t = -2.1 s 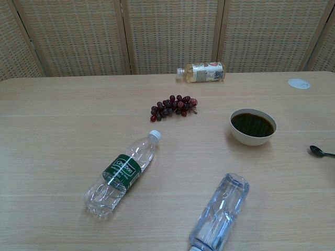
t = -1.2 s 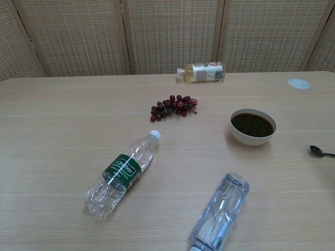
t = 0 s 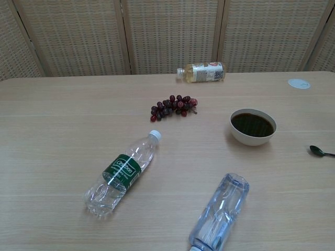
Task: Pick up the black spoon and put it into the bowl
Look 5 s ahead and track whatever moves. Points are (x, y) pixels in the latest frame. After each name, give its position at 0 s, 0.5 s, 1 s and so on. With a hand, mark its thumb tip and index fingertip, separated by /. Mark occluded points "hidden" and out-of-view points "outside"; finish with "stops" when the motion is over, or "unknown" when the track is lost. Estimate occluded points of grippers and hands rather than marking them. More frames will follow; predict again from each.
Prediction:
black spoon: (328, 154) (328, 154) (323, 157) (304, 167) (304, 167) (307, 165) (319, 164) (321, 163) (321, 162) (323, 157) (323, 157)
right robot hand: outside outside outside (334, 162)/(315, 155) (330, 159)/(306, 154) (330, 159)/(311, 154) (334, 161)/(329, 156) (334, 157)/(334, 151) (334, 159)/(332, 154) outside outside

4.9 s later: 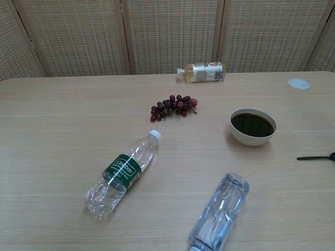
black spoon: (323, 157) (323, 157) (323, 161) (325, 164) stops
right robot hand: outside (334, 158)/(323, 153) (334, 164)/(317, 159) (334, 148)/(325, 142) outside outside (334, 118)/(334, 109) (333, 131)/(328, 125) (329, 152)/(319, 143) (323, 163)/(315, 151) (320, 166)/(312, 157)

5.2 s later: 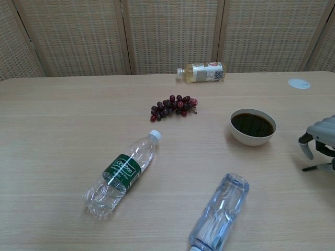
black spoon: (326, 165) (326, 165) (326, 165) (323, 164) (323, 159) (312, 146) (278, 123) (250, 116) (244, 122) (252, 124) (250, 125)
right robot hand: (318, 167)/(311, 158) (319, 169)/(313, 162) (318, 170)/(313, 165) (317, 170)/(314, 166) (318, 166)/(314, 163) (306, 152)/(302, 149) (271, 126)/(268, 123) (243, 115)/(240, 113) (236, 119)/(233, 118) (244, 119)/(241, 119) (242, 120)/(239, 120)

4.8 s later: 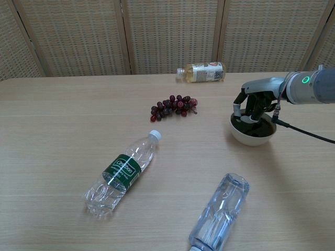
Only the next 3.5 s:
black spoon: (249, 122) (252, 129) (249, 122) (252, 124) (249, 124) (245, 125) (249, 126) (247, 129)
right robot hand: (241, 118)/(238, 118) (244, 124)/(241, 124) (241, 118)/(238, 118) (244, 119)/(241, 119) (241, 120)/(238, 120) (238, 121)/(234, 120) (247, 114)/(241, 108) (257, 101)/(247, 81)

